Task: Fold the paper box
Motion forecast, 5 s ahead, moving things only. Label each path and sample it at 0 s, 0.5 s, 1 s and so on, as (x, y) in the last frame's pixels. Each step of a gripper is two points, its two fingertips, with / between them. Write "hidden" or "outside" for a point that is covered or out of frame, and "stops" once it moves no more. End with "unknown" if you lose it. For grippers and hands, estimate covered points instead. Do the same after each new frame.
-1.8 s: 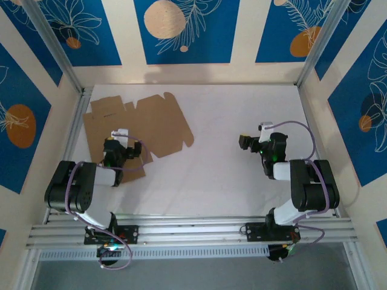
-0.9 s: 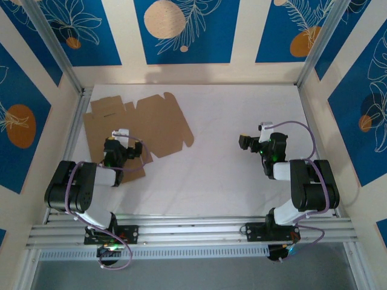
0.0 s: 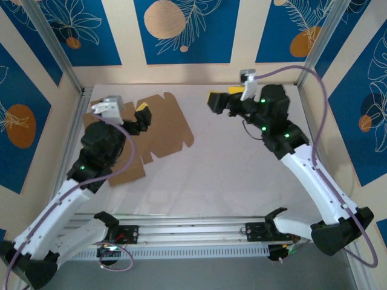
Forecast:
brown cardboard box blank: (134, 133) (134, 133) (141, 134) (151, 136) (173, 142) (183, 144) (183, 144) (183, 145) (184, 146) (189, 147) (191, 147)
robot's left gripper: (119, 104)/(145, 104) (138, 159)/(158, 153) (135, 163)/(153, 153) (125, 162)/(144, 151) (138, 157)/(153, 147) (152, 140)/(169, 132) (130, 131)/(147, 121) (117, 153)/(132, 140) (130, 141)/(139, 130) (136, 132)/(140, 127) (141, 128)/(144, 122)
robot's right gripper: (209, 93)/(229, 89) (180, 123)/(191, 124) (178, 130)/(179, 130) (200, 146)/(200, 146) (212, 167)/(213, 167) (185, 180)/(188, 180) (187, 152)/(194, 152) (194, 166)/(196, 166) (191, 169)/(192, 169) stops

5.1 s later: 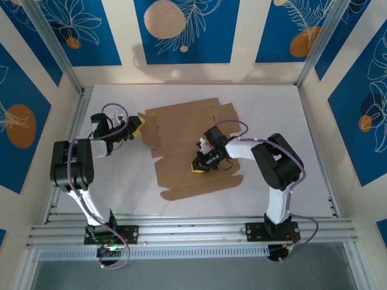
brown cardboard box blank: (191, 147) (193, 149) (198, 150) (202, 150) (206, 150) (203, 148) (197, 152) (197, 147) (195, 145) (192, 140) (189, 137)
robot's left gripper: (143, 127)/(145, 121) (143, 133)/(147, 129) (147, 132)/(148, 132) (149, 128)/(150, 128) (156, 131)/(156, 131) (154, 128)/(154, 128) (151, 127)/(151, 127) (145, 124)/(150, 125) (128, 117)/(144, 119) (124, 105)/(136, 100) (174, 115)/(182, 105)
robot's right gripper: (193, 170)/(193, 170) (193, 169)/(193, 170) (192, 167)/(193, 168) (200, 113)/(209, 117) (206, 94)/(219, 112) (211, 99)/(217, 118) (209, 108)/(211, 115) (206, 111)/(206, 112) (205, 105)/(205, 106) (202, 101)/(202, 102) (196, 102)/(197, 102)

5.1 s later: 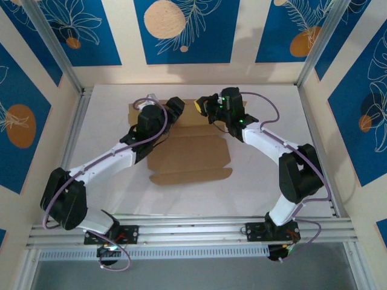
robot's left gripper: (175, 112)/(182, 101) (176, 108)/(179, 101) (177, 106)/(179, 103) (179, 105)/(179, 105) (175, 107)/(175, 107) (173, 115)/(173, 115) (170, 113)/(170, 113) (169, 111)/(169, 110) (170, 111)/(170, 111) (169, 112)/(170, 104) (172, 111)/(172, 104)
robot's right gripper: (196, 102)/(196, 102) (195, 102)/(195, 102) (196, 107)/(196, 108) (197, 106)/(199, 110) (209, 116)/(211, 117) (209, 130)/(214, 132) (226, 98)/(236, 111) (216, 114)/(222, 129) (217, 103)/(218, 114) (217, 111)/(217, 111) (214, 113)/(214, 114)

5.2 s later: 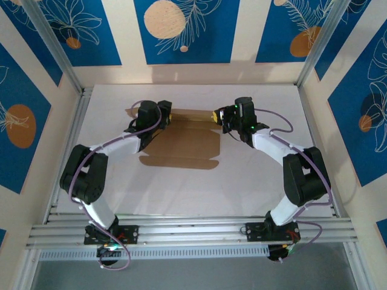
brown cardboard box blank: (181, 136) (180, 138) (179, 139) (180, 144) (180, 145) (178, 143) (175, 140) stops
robot's left gripper: (171, 111)/(172, 104) (171, 108)/(171, 108) (171, 111)/(171, 111) (172, 113)/(173, 111) (172, 113)/(173, 109) (171, 113)/(171, 113) (166, 103)/(166, 103) (167, 110)/(167, 110) stops
robot's right gripper: (214, 113)/(214, 114) (214, 113)/(214, 114) (215, 118)/(215, 118) (216, 119)/(216, 120) (216, 118)/(216, 119) (214, 114)/(216, 129) (226, 102)/(236, 115) (223, 118)/(239, 116) (224, 109)/(236, 107) (208, 108)/(216, 112) (202, 112)/(210, 120)

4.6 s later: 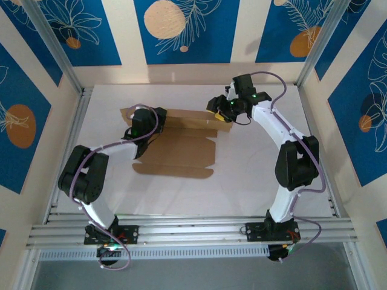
brown cardboard box blank: (175, 140) (175, 139) (175, 138) (177, 137) (176, 141) (173, 149) (176, 148) (179, 145) (181, 143) (178, 145) (175, 151)
robot's left gripper: (165, 110)/(165, 110) (166, 111)/(166, 110) (166, 111)/(166, 111) (166, 113)/(166, 113) (163, 112)/(163, 112) (158, 117)/(158, 117) (160, 116)/(160, 116) (161, 117)/(161, 116) (161, 116)/(161, 115) (156, 113)/(156, 112) (158, 115)/(158, 115)
robot's right gripper: (207, 110)/(215, 115) (199, 113)/(207, 122) (193, 111)/(197, 118) (192, 109)/(195, 118) (220, 106)/(228, 114) (213, 141)/(224, 143) (207, 136)/(219, 137) (208, 128)/(220, 131) (211, 124)/(217, 126) (212, 138)/(214, 139) (214, 135)/(221, 138)

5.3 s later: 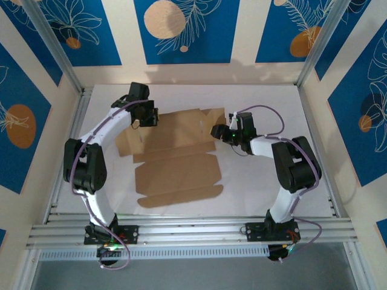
brown cardboard box blank: (174, 153) (172, 153) (170, 154) (169, 155) (168, 156) (169, 145) (170, 137) (171, 137) (169, 139) (166, 143) (166, 144)
robot's left gripper: (158, 116)/(158, 116) (156, 116)/(156, 115) (154, 116)/(154, 116) (153, 117)/(153, 117) (153, 118)/(153, 117) (158, 106)/(158, 105) (165, 102)/(165, 102) (165, 104)/(166, 104) (164, 106)/(164, 106) (163, 109)/(163, 108) (163, 112)/(163, 112)
robot's right gripper: (212, 131)/(220, 135) (209, 138)/(217, 142) (204, 138)/(211, 143) (199, 137)/(203, 143) (188, 141)/(194, 146) (198, 132)/(205, 135) (216, 118)/(227, 117) (216, 122)/(227, 117) (211, 130)/(216, 129) (198, 134)/(204, 134) (189, 142)/(201, 136)

